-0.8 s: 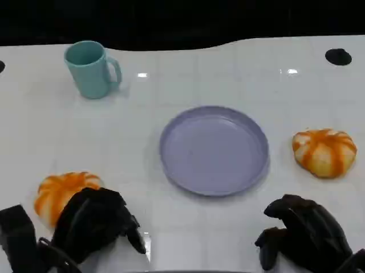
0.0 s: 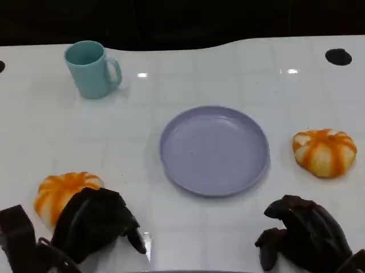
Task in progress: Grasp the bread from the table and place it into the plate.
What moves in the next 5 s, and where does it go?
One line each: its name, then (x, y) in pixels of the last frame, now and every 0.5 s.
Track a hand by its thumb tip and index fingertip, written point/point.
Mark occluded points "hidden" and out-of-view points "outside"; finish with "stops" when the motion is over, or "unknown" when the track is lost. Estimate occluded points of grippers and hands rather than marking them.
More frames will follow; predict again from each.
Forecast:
orange striped bread roll: (69, 201) (69, 201) (69, 201) (68, 200) (67, 195) (65, 191) (64, 189) (65, 193) (76, 194) (97, 192) (115, 188)
left black robot hand: (144, 251)/(137, 226) (131, 240)/(142, 187) (120, 232)/(135, 157) (111, 227)/(118, 143) (99, 222)/(103, 145) (88, 216)/(88, 147) (74, 206)/(82, 159) (75, 196)/(78, 176) (87, 192)/(85, 180) (96, 196)/(98, 179) (104, 196)/(110, 175)

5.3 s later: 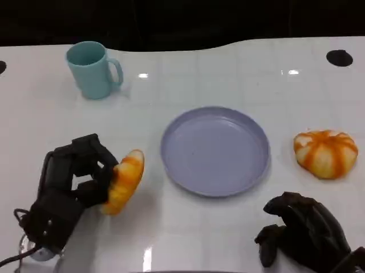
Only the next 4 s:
orange striped bread roll: (121, 182) (143, 150) (169, 143) (189, 140) (203, 145) (206, 165) stops
left black robot hand: (109, 190)/(115, 170) (131, 158)/(139, 138) (163, 140)/(171, 133) (206, 130)/(199, 126) (221, 132)/(215, 120) (206, 148)/(216, 105) (190, 172)/(193, 137) (174, 196)/(169, 169) (164, 210)/(155, 188)

